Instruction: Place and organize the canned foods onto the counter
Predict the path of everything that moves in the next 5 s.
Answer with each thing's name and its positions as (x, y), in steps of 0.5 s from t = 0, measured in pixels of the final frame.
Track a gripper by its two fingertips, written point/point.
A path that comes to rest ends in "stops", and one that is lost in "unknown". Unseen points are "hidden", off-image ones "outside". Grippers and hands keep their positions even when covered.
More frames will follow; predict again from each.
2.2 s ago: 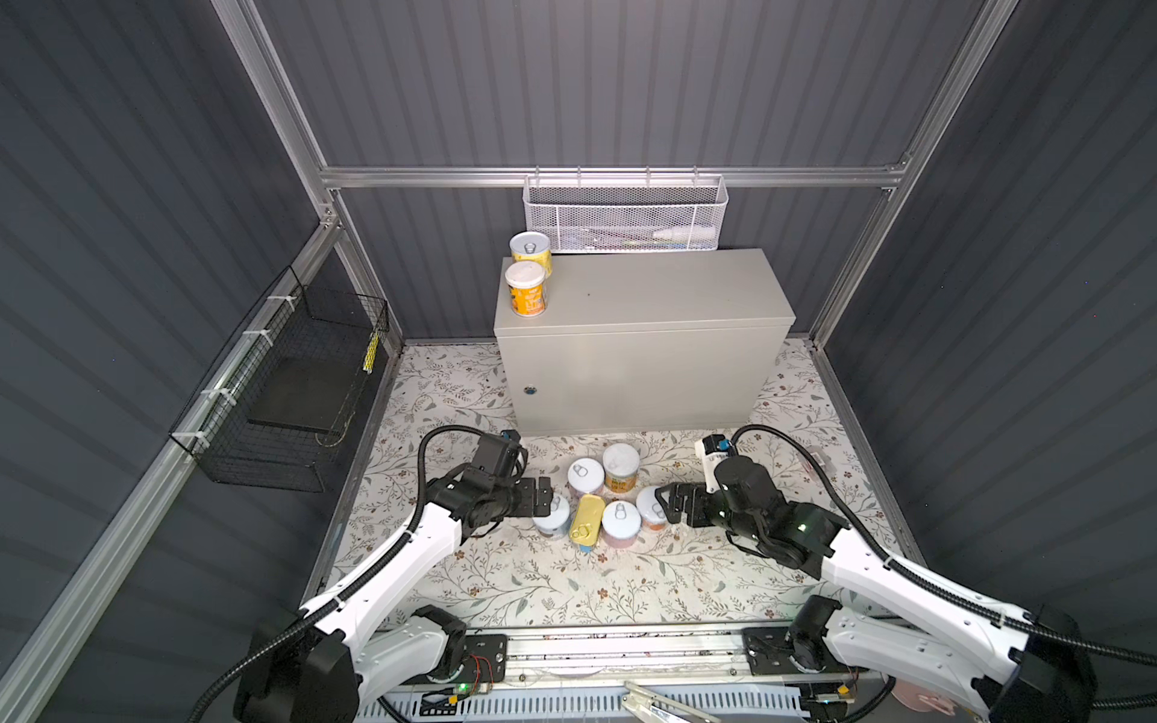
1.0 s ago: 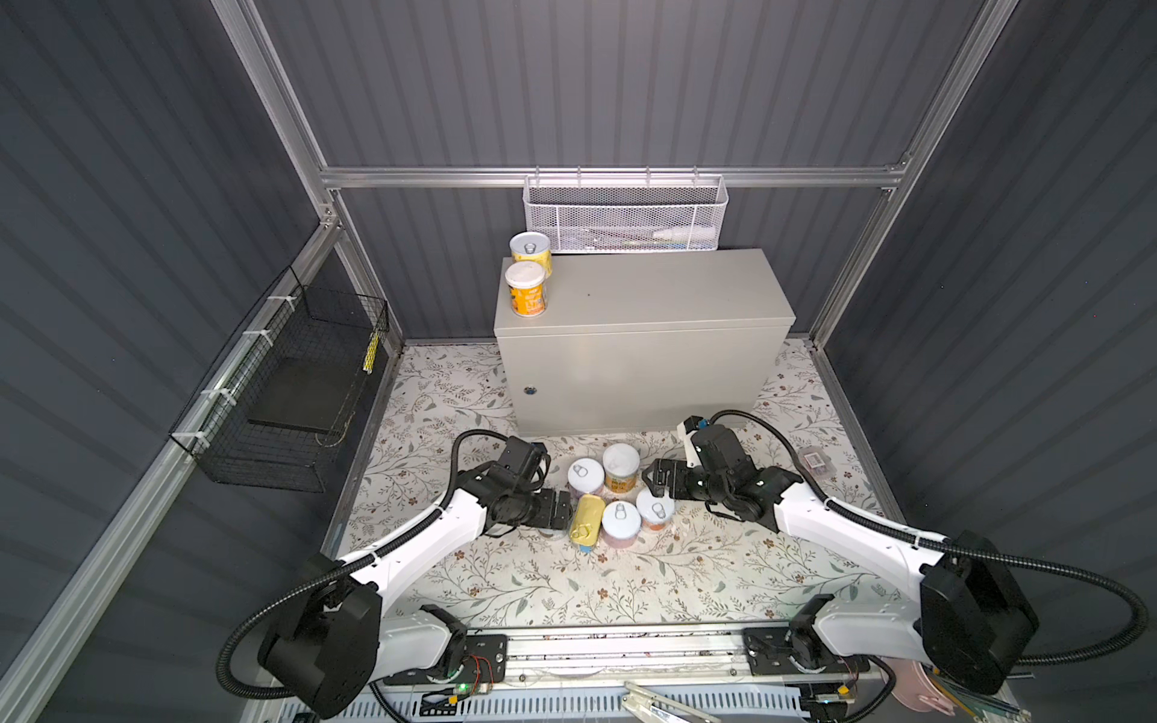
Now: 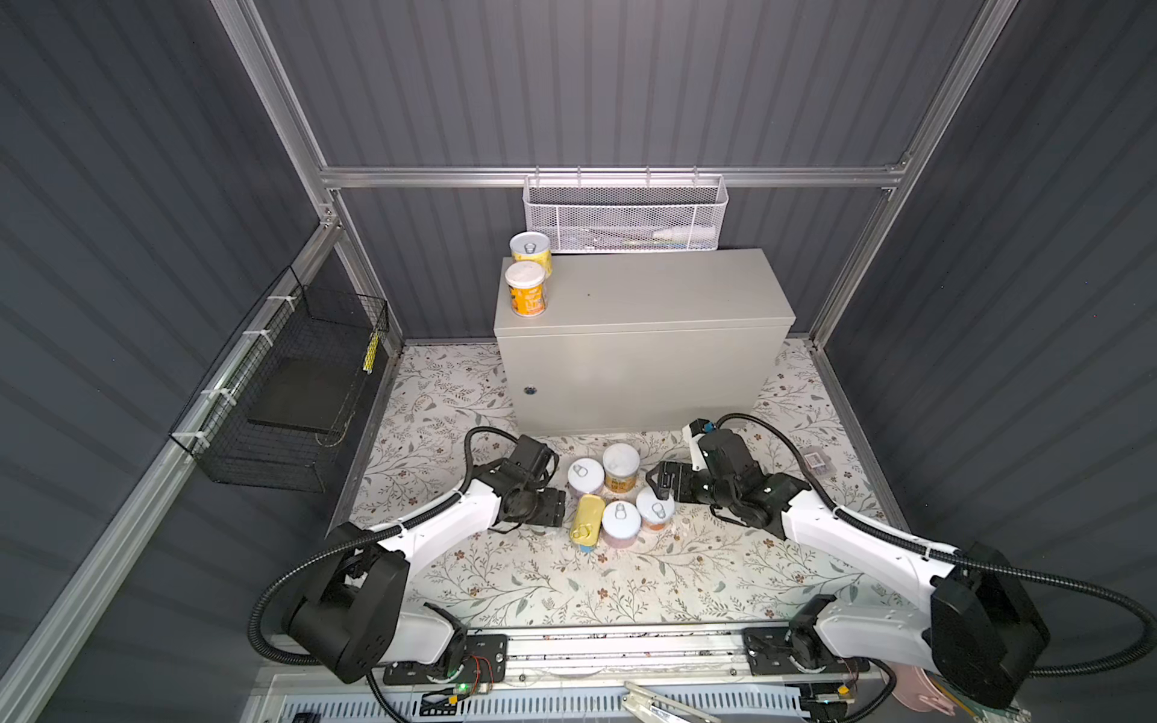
light blue can: (551, 517) (558, 505) (565, 492) (582, 479) (595, 474) (606, 474) (613, 472) stops
robot's left gripper: (530, 509)/(563, 512) (530, 502)/(563, 505) (544, 486)/(577, 489) (560, 469)/(592, 472) (577, 461)/(608, 465) (586, 462)/(616, 466) (594, 458)/(623, 462) (601, 449)/(630, 453) (603, 451)/(632, 454) (604, 455)/(633, 459) (600, 463)/(629, 467)
robot's right gripper: (648, 474)/(685, 476) (651, 481)/(685, 476) (635, 502)/(666, 480) (628, 506)/(657, 477) (619, 504)/(649, 471) (612, 492)/(643, 458) (605, 490)/(637, 456) (599, 490)/(630, 456) (599, 484)/(632, 452) stops

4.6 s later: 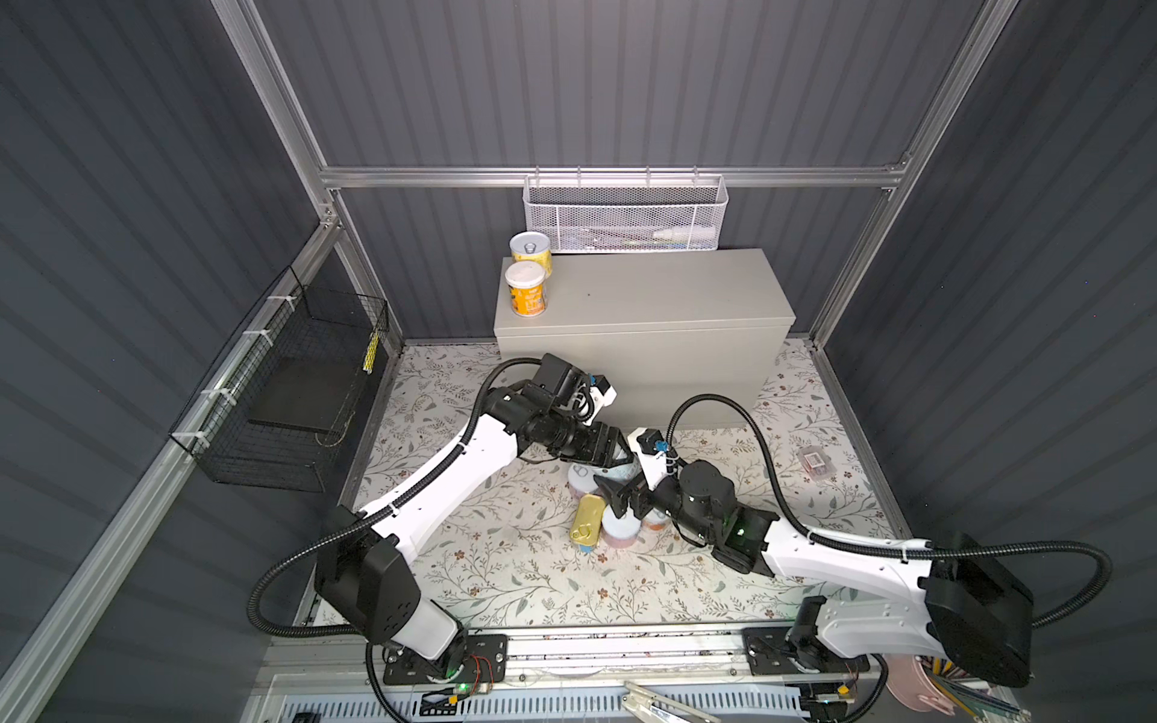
robot's left gripper: (604, 456)/(632, 460) (600, 463)/(629, 468) (602, 468)/(631, 473) (608, 472)/(636, 476) (608, 469)/(635, 471) (609, 470)/(635, 472) (603, 472)/(635, 472) (600, 470)/(633, 468) (591, 466)/(623, 460) (556, 454)/(591, 446) (523, 444)/(561, 435)

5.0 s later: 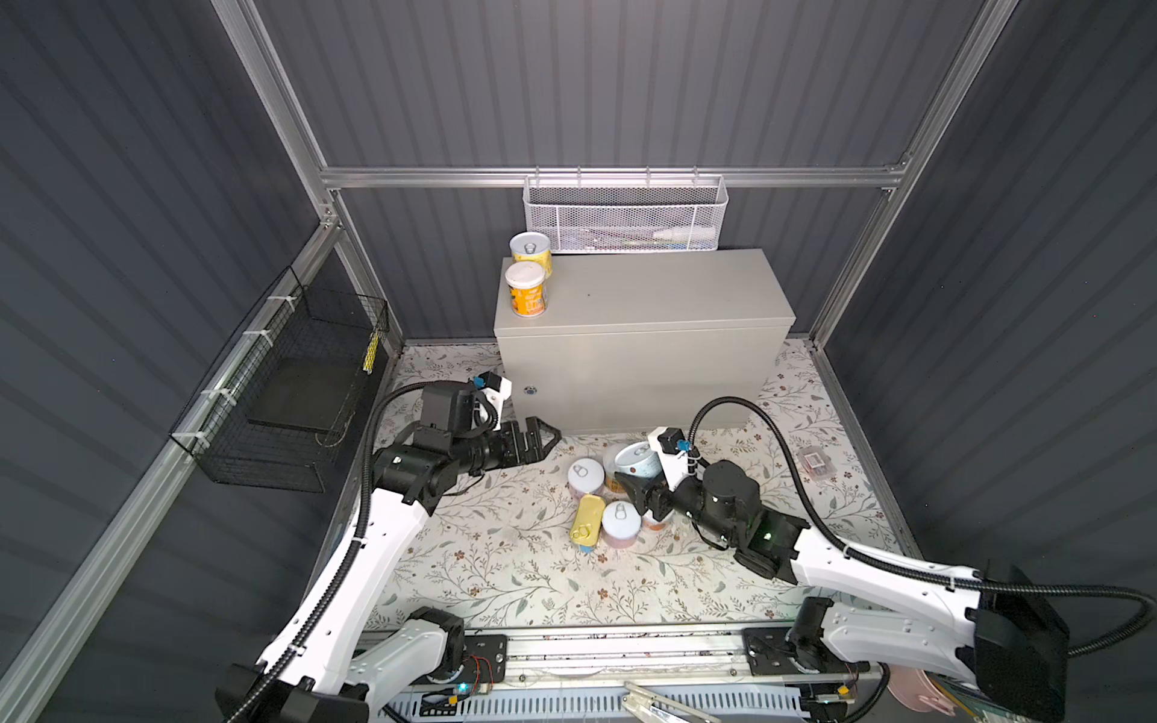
light blue can: (638, 465) (649, 408) (630, 341) (611, 275) (593, 258) (592, 263) stops
robot's left gripper: (521, 444)/(560, 435) (495, 453)/(538, 445) (488, 467)/(531, 457) (481, 465)/(525, 456) (478, 474)/(523, 465) (475, 481)/(521, 472) (475, 484)/(520, 474) (485, 484)/(529, 476) (508, 491)/(549, 486) (524, 519)/(566, 520) (535, 516)/(575, 516)
robot's right gripper: (616, 473)/(641, 449) (622, 421)/(650, 398) (599, 356)/(628, 332) (583, 289)/(610, 267) (565, 271)/(590, 252) (570, 260)/(594, 245) (597, 245)/(629, 226) (656, 314)/(692, 292) (696, 408)/(729, 393) (685, 466)/(715, 459) (680, 456)/(712, 454)

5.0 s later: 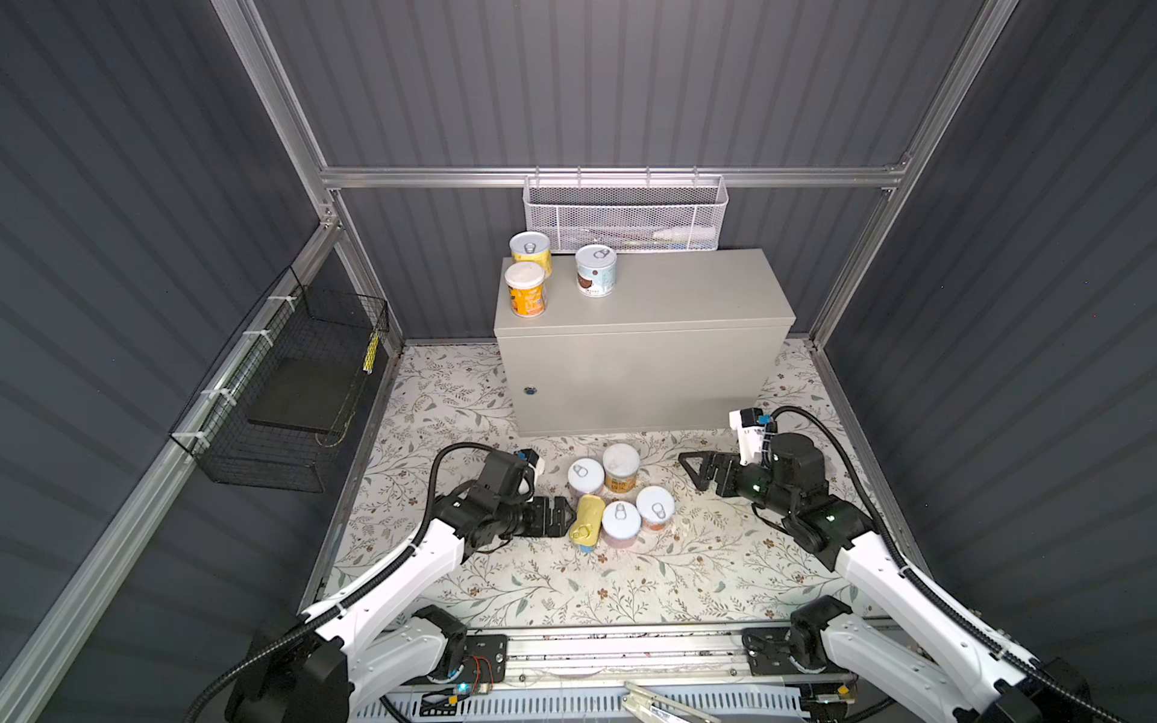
rectangular gold-topped tin: (586, 522) (586, 522) (586, 522) (586, 522) (585, 522) (584, 521) (584, 508) (596, 478) (618, 428) (632, 383) (628, 354)
robot's left gripper: (534, 517)/(575, 517) (550, 506)/(591, 511) (557, 519)/(599, 530) (562, 524)/(598, 535) (567, 530)/(597, 540) (571, 525)/(595, 534) (572, 512)/(595, 521) (578, 491)/(602, 500) (604, 438)/(629, 447) (617, 397)/(643, 407) (611, 363)/(639, 374)
robot's right gripper: (680, 457)/(711, 456) (691, 448)/(727, 443) (698, 454)/(735, 451) (693, 454)/(730, 451) (697, 448)/(736, 445) (697, 450)/(735, 448) stops

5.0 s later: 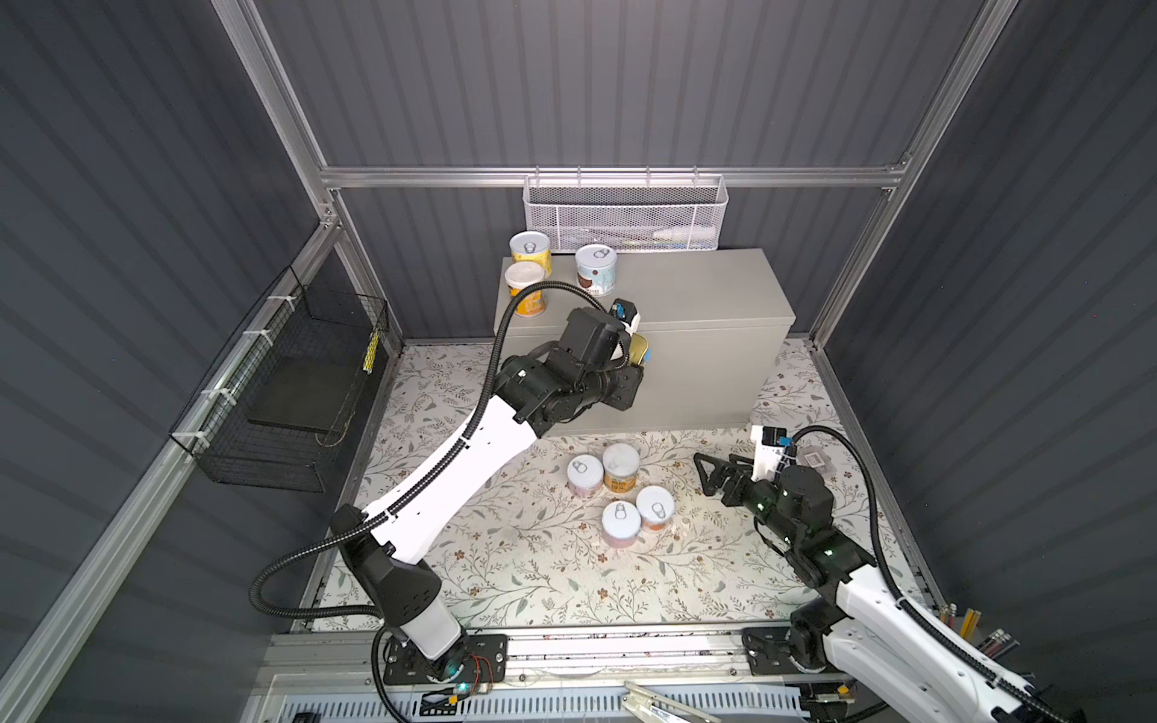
rectangular gold-topped tin: (629, 356) (614, 324) (600, 296) (600, 291) hidden hidden hidden hidden (577, 295) stops
robot's left gripper: (613, 367)/(640, 378) (597, 313)/(626, 322) (581, 307)/(610, 315) (580, 299)/(608, 306) (573, 286)/(603, 294) (564, 289)/(614, 301) (566, 289)/(616, 301) (561, 282)/(613, 292) (548, 302)/(601, 313) (523, 339)/(577, 351) (516, 389)/(568, 401)

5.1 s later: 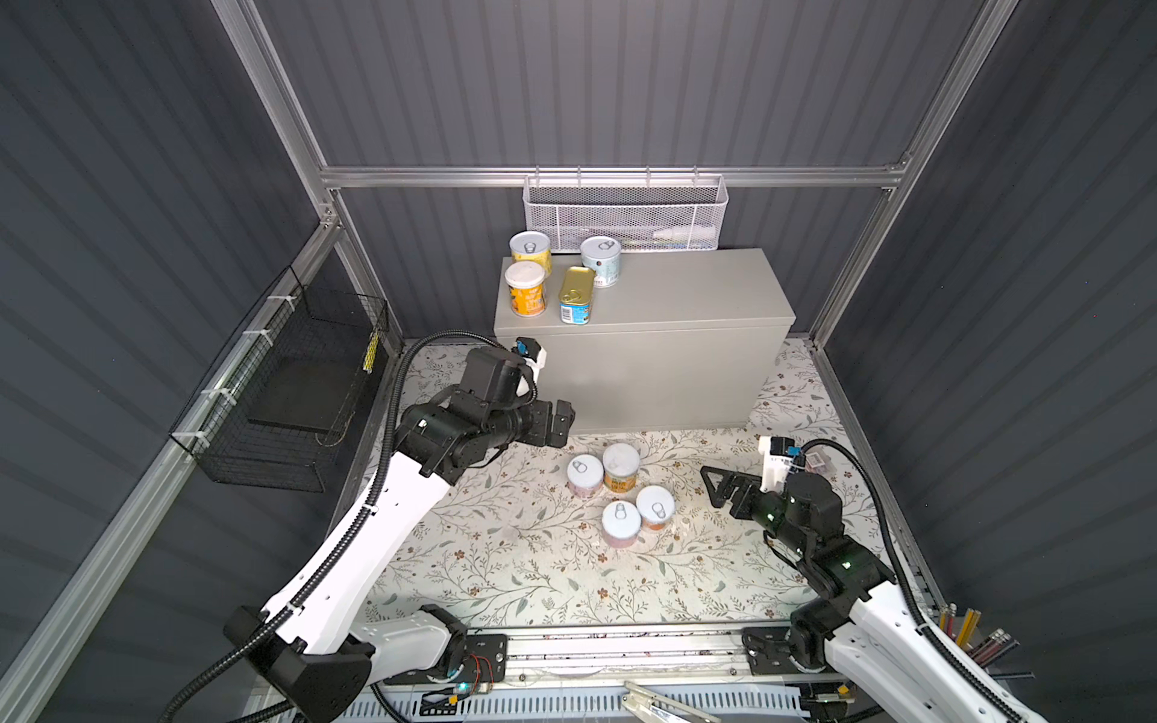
pink can: (620, 522) (620, 522) (620, 522) (620, 522) (618, 522) (616, 522) (614, 522) (611, 522) (614, 512) (616, 495) (620, 475)
robot's left gripper: (523, 406)/(573, 416) (517, 452)/(565, 459) (536, 485)/(581, 492) (578, 507)/(621, 522) (601, 500)/(642, 516) (598, 508)/(638, 528) (604, 509)/(633, 526) (602, 511)/(630, 527) (608, 507)/(636, 523) (603, 473)/(632, 484) (612, 463)/(641, 473)
robot's right gripper: (703, 469)/(736, 473) (692, 486)/(722, 488) (692, 496)/(727, 500) (695, 495)/(732, 498) (706, 487)/(745, 490) (714, 489)/(755, 492) (712, 489)/(751, 492) (700, 489)/(734, 488) (692, 503)/(725, 490) (670, 509)/(703, 485) (661, 501)/(695, 473)

